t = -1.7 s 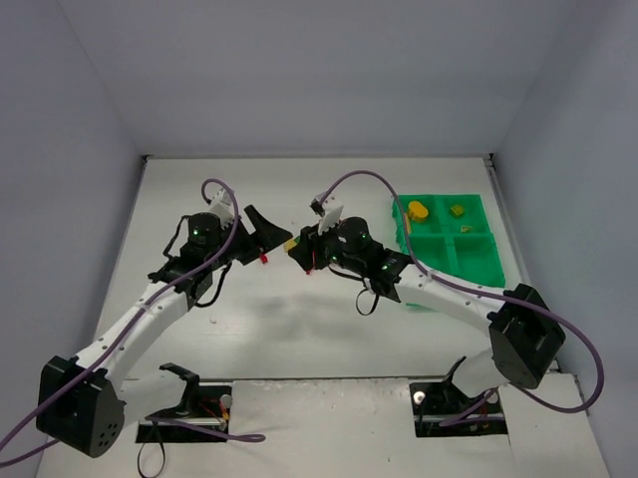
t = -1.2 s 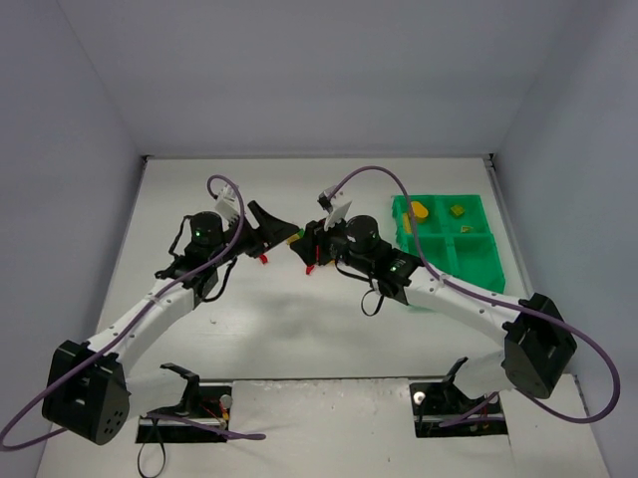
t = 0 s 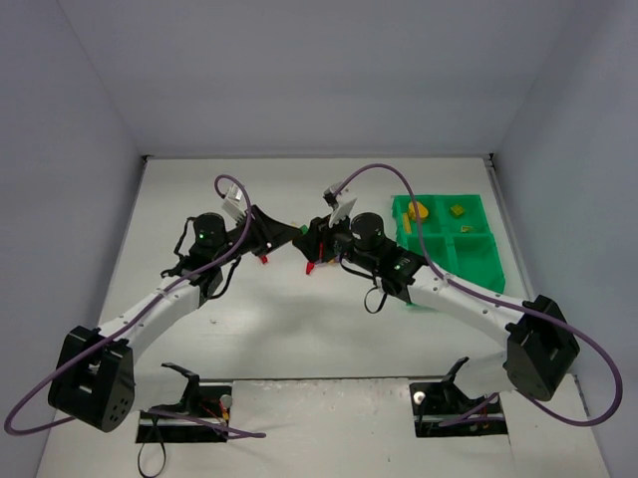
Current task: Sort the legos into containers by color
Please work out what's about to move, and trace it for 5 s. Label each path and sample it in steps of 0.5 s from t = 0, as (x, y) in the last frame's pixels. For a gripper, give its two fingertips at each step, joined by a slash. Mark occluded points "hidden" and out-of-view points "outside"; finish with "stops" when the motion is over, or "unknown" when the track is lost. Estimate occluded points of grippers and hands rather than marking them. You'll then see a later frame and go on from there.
yellow curved lego: (297, 236) (290, 237) (285, 248) (284, 258) (283, 257) (284, 259) (283, 260) (276, 254) (277, 252) (289, 239) (303, 225)
dark green lego: (304, 230) (298, 231) (293, 245) (293, 257) (292, 256) (325, 234) (361, 210) hidden (458, 217) hidden (453, 218)
robot's left gripper: (297, 233)/(300, 231) (290, 230)/(293, 229) (286, 247)/(289, 249) (286, 249)/(288, 253) (287, 249)/(288, 253) (286, 250)/(288, 254) (286, 254)/(288, 257) (277, 247)/(281, 249) (277, 249)/(282, 250) (286, 229)/(291, 228) (304, 215)/(308, 213)
robot's right gripper: (295, 240)/(304, 235) (292, 247)/(317, 231) (301, 244)/(311, 228) (297, 264)/(300, 250) (291, 264)/(292, 257) (296, 259)/(297, 254) (373, 208)/(380, 206) (462, 200)/(470, 204) (450, 200)/(469, 209) (368, 197)/(387, 193) (304, 231)/(321, 218)

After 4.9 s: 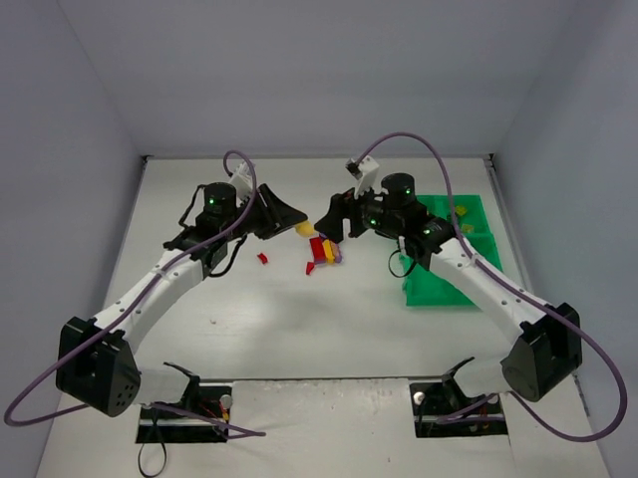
yellow curved lego: (303, 227) (304, 221) (311, 210) hidden (419, 228) hidden (426, 229) stops
robot's left gripper: (301, 219)/(305, 216) (304, 214)/(308, 211) (293, 220)/(306, 212) (228, 233)/(253, 226) (214, 259)/(245, 252) (214, 261)/(247, 254) (210, 265)/(243, 257) (209, 268)/(242, 261) stops
robot's right gripper: (315, 226)/(332, 214) (299, 231)/(307, 224) (314, 218)/(318, 216) (407, 206)/(411, 207) (406, 217)/(424, 220) (351, 212)/(363, 209) (300, 267)/(311, 255) (293, 273)/(302, 260) (298, 274)/(306, 261) (304, 275)/(311, 264) (313, 273)/(317, 269)

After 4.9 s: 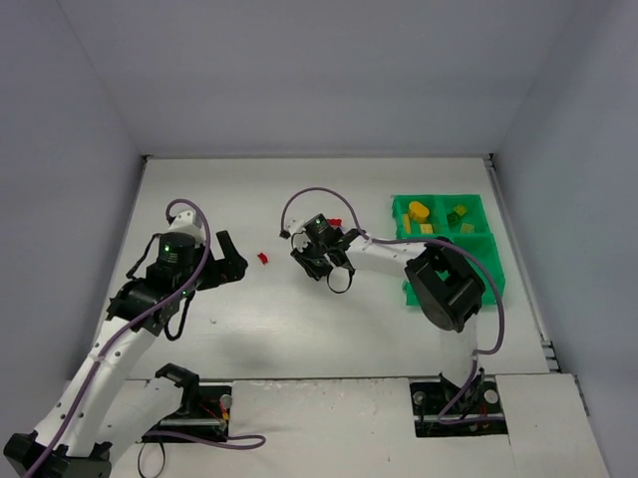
tiny red lego: (262, 258) (262, 258) (262, 258) (262, 258) (262, 258) (262, 258) hidden hidden hidden (414, 276) (414, 276)
robot's left gripper: (213, 269)/(245, 262) (218, 266)/(250, 260) (222, 266)/(254, 260) (221, 266)/(253, 260) (207, 268)/(241, 262) (196, 277)/(231, 269) (197, 276)/(232, 269) (216, 264)/(249, 257) (233, 262)/(264, 256) (234, 262)/(265, 256) (226, 265)/(257, 258)
robot's right gripper: (309, 273)/(312, 269) (394, 226)/(399, 226) (418, 255)/(431, 259) (387, 246)/(403, 245) (284, 248)/(301, 237) (253, 262)/(268, 251) (273, 262)/(275, 260) (380, 226)/(383, 226) (418, 260)/(426, 262) (398, 250)/(412, 251) (321, 241)/(339, 236)

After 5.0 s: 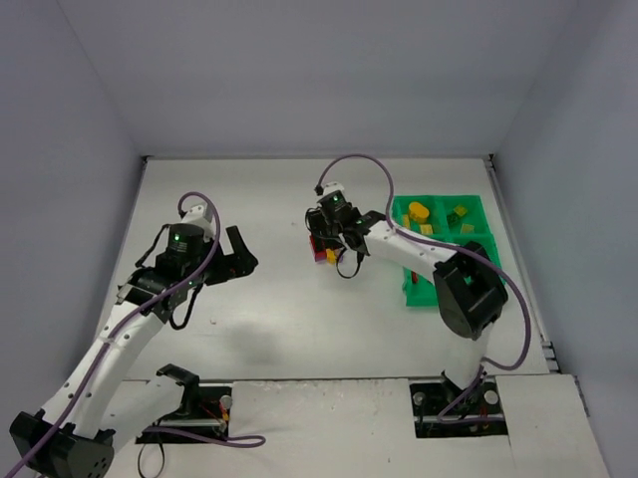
large red lego: (317, 245) (317, 245) (318, 245) (317, 233) (314, 212) (311, 222) (312, 219) (311, 218) (311, 216) (319, 216) (371, 219)
purple scalloped lego: (319, 251) (319, 251) (319, 251) (315, 239) (307, 218) (303, 228) (303, 225) (301, 224) (300, 222) (301, 227) (297, 232)
robot's left gripper: (224, 267)/(256, 260) (219, 273)/(252, 266) (219, 273)/(251, 266) (226, 268)/(257, 263) (260, 238)/(282, 247) (281, 224)/(297, 236) (293, 218)/(304, 228) (299, 216)/(305, 223) (303, 217)/(307, 221) (305, 220)/(306, 222) (299, 229)/(301, 231)
robot's right gripper: (317, 243)/(336, 238) (303, 244)/(320, 238) (310, 247)/(318, 244) (303, 239)/(311, 236) (307, 223)/(312, 219) (311, 224)/(313, 220) (310, 223)/(312, 218) (309, 221)/(311, 217) (308, 221)/(309, 216) (313, 220)/(314, 216) (371, 213)/(376, 211)

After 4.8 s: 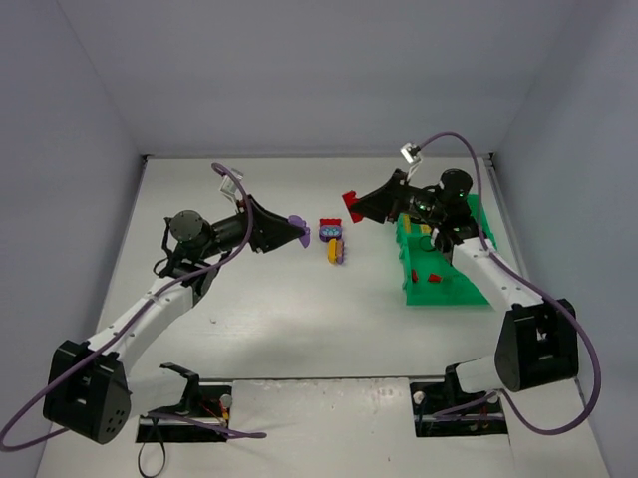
large red lego: (352, 206) (393, 235) (426, 261) (426, 273) hidden hidden hidden hidden (426, 273) stops
purple scalloped lego: (299, 230) (295, 235) (292, 239) (293, 234) (305, 229) (311, 225) (318, 225) (327, 227) hidden (480, 285) (477, 285)
robot's left gripper: (302, 226)/(303, 229) (295, 231)/(298, 232) (294, 236)/(297, 237) (295, 230)/(298, 231) (309, 228)/(312, 227) (313, 224)/(317, 222) (316, 224)/(320, 223) (302, 227)/(319, 220) (263, 231)/(286, 228) (260, 238)/(284, 235) (262, 242)/(285, 239)
robot's right gripper: (349, 209)/(351, 207) (405, 240)/(412, 241) (418, 256)/(430, 259) (381, 238)/(404, 235) (315, 242)/(332, 228) (306, 241)/(315, 233) (310, 233)/(316, 228) (340, 233)/(347, 230) (458, 246)/(464, 250) (460, 251)/(478, 266) (393, 224)/(407, 227)

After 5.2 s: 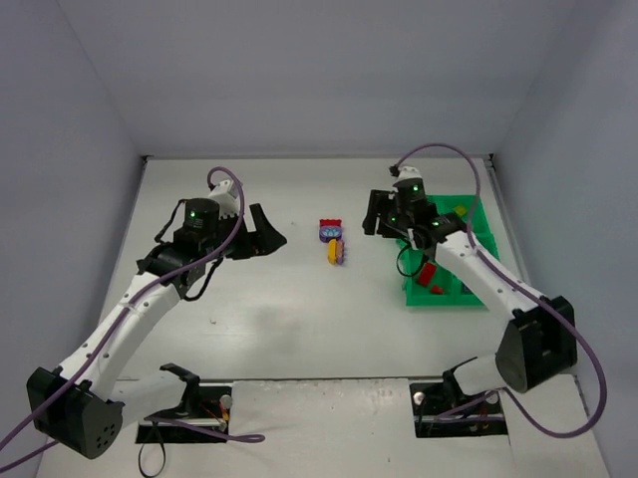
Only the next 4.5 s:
orange-yellow rounded lego: (332, 251) (332, 251) (332, 251) (332, 251) (331, 254) (334, 267) (330, 259) (326, 252) stops
lilac patterned lego: (340, 252) (340, 252) (340, 252) (340, 252) (339, 254) (342, 266) hidden hidden hidden hidden
robot's left gripper: (262, 242)/(285, 239) (260, 249)/(283, 246) (258, 251)/(281, 249) (261, 253)/(284, 250) (261, 256)/(284, 253) (269, 258)/(291, 254) (292, 256)/(310, 249) (312, 247)/(326, 242) (318, 246)/(328, 242) (322, 245)/(329, 243)
robot's right gripper: (365, 224)/(384, 226) (327, 238)/(353, 240) (324, 248)/(345, 250) (325, 249)/(340, 250) (328, 251)/(338, 251) (332, 262)/(341, 260) (328, 259)/(337, 255) (326, 253)/(334, 247) stops

